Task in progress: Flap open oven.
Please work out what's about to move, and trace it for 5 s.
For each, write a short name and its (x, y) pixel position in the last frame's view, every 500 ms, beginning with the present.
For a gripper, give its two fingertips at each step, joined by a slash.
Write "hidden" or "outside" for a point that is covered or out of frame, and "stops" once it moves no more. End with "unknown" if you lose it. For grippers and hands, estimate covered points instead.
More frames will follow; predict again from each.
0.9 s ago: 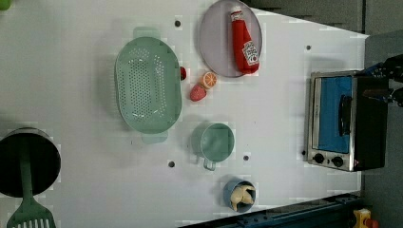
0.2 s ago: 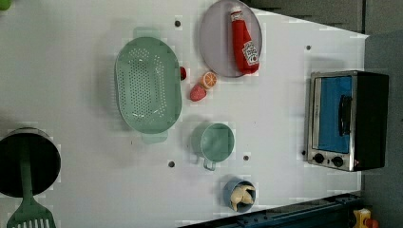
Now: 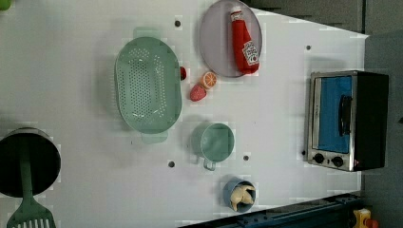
blue oven door with black handle: (334, 115) (334, 115) (334, 115) (334, 115) (334, 115) (334, 115) (334, 115) (333, 115) (329, 115) (318, 114) (307, 113)
robot gripper: (399, 121)/(401, 127) (373, 131)/(376, 137) (366, 127)/(371, 131) (365, 125)/(371, 127) (363, 123)/(369, 124) (351, 123)/(357, 123) (342, 118)/(349, 118) (339, 118)/(345, 118) (328, 116)/(333, 116) (310, 114)/(314, 114) (293, 113)/(297, 113)

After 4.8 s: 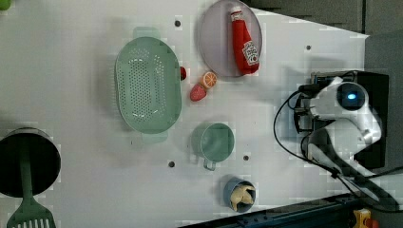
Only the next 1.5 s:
blue oven door with black handle: (311, 113) (301, 112) (297, 111) (297, 111)
robot gripper: (298, 113)/(303, 113) (284, 114)/(288, 114) (277, 112)/(282, 112) (284, 104)/(294, 105)

